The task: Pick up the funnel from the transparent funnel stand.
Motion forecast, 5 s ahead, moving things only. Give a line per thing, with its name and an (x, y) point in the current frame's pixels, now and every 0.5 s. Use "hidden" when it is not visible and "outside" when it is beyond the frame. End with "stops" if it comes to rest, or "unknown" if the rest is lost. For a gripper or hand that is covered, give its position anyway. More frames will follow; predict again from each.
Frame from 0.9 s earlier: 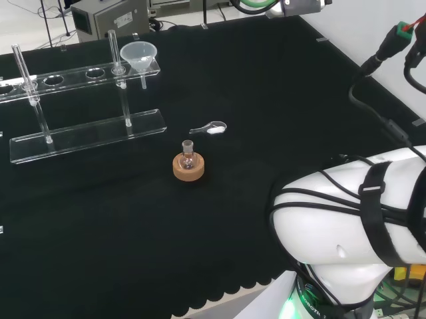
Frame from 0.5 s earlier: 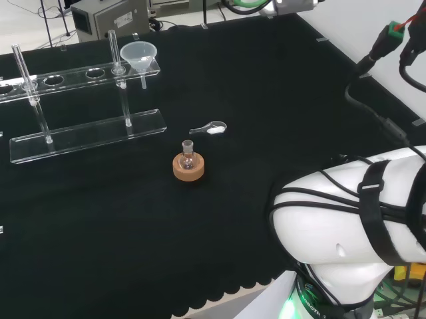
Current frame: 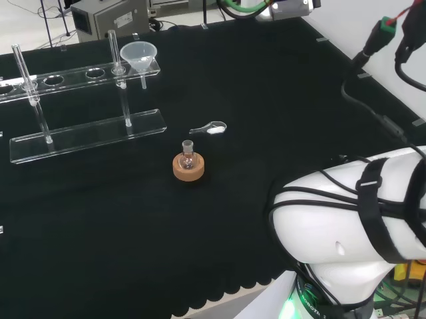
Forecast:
robot's hand: outside outside outside (164, 6) (139, 10) (128, 31) (122, 44) (128, 50) (130, 51) (130, 53) (135, 54)

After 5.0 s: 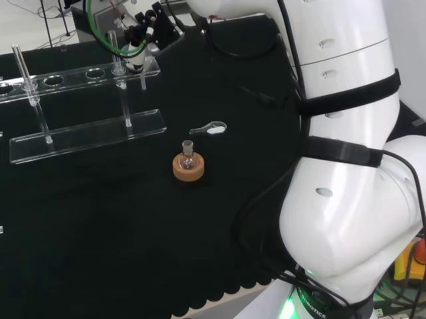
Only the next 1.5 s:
translucent plastic funnel: (140, 58) (140, 56) (139, 29) (146, 7)
robot's hand: (135, 54) (140, 53) (135, 32) outside

